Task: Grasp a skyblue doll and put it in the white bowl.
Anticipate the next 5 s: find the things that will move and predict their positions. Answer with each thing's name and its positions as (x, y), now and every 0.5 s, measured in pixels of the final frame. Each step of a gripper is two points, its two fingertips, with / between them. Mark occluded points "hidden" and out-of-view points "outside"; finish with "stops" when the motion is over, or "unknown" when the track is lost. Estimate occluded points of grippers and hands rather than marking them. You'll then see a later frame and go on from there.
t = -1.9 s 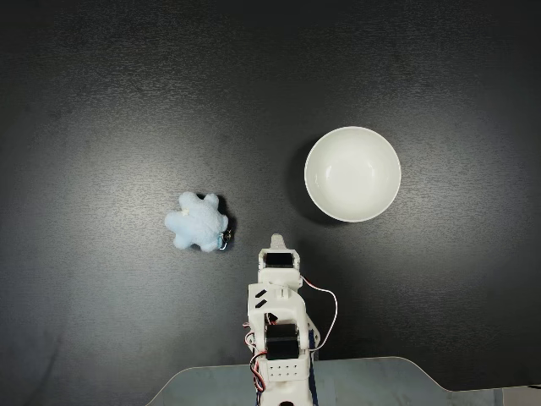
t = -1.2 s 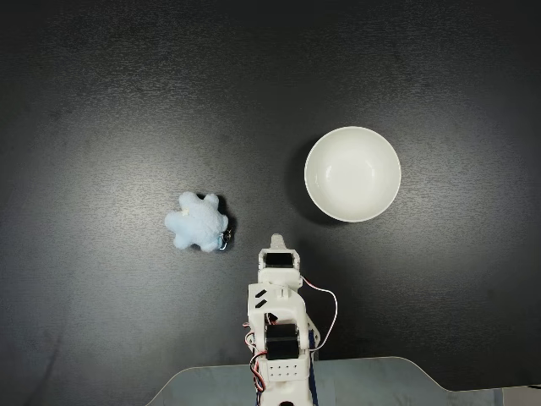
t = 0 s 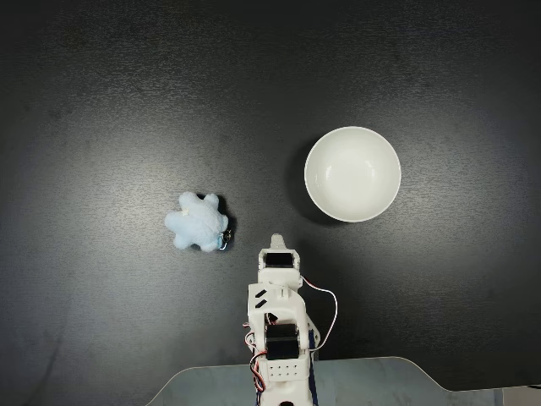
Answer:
white robot gripper: (277, 235)/(277, 239) (277, 235)/(277, 239) (277, 235)/(277, 239) (277, 236)/(277, 239) (266, 206)/(267, 210) (216, 254)/(219, 257) (191, 285)/(194, 288) (186, 270)/(189, 273) (188, 260)/(191, 263) (191, 242)/(199, 251) (145, 211)/(202, 251)

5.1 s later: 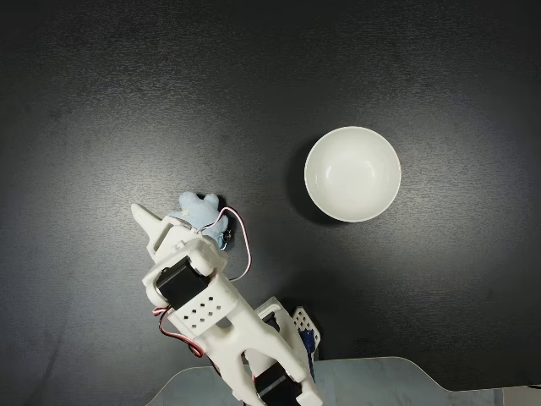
sky-blue plush doll: (197, 222) (197, 222) (197, 222) (197, 222) (199, 222) (206, 226) (214, 229) (235, 220) (289, 200) (343, 179) (375, 167)
white robot gripper: (134, 205)/(203, 252) (145, 206)/(212, 252) (159, 208)/(215, 249) (162, 199)/(211, 242) (167, 198)/(211, 242) (190, 215)/(214, 241) (207, 224)/(217, 239) (229, 214)/(237, 229) (286, 194)/(288, 209) (343, 174)/(339, 189) (377, 161)/(369, 177)

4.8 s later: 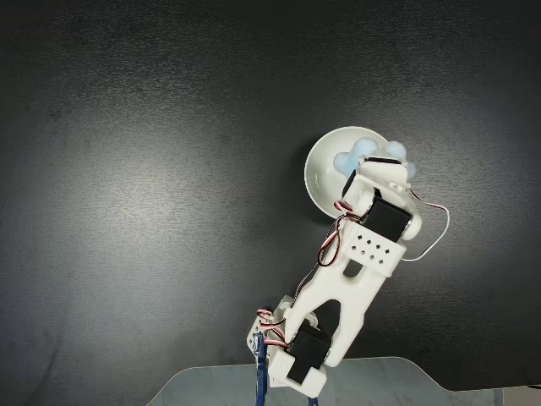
sky-blue plush doll: (375, 167) (374, 167) (363, 167) (354, 167) stops
white robot gripper: (377, 162)/(369, 178) (376, 161)/(369, 177) (381, 136)/(369, 177) (393, 103)/(372, 169) (396, 51)/(362, 135) (330, 129)/(315, 171) (278, 192)/(279, 199) (280, 201)/(281, 206) (280, 222)/(281, 226) (281, 234)/(281, 238) (281, 234)/(281, 238)

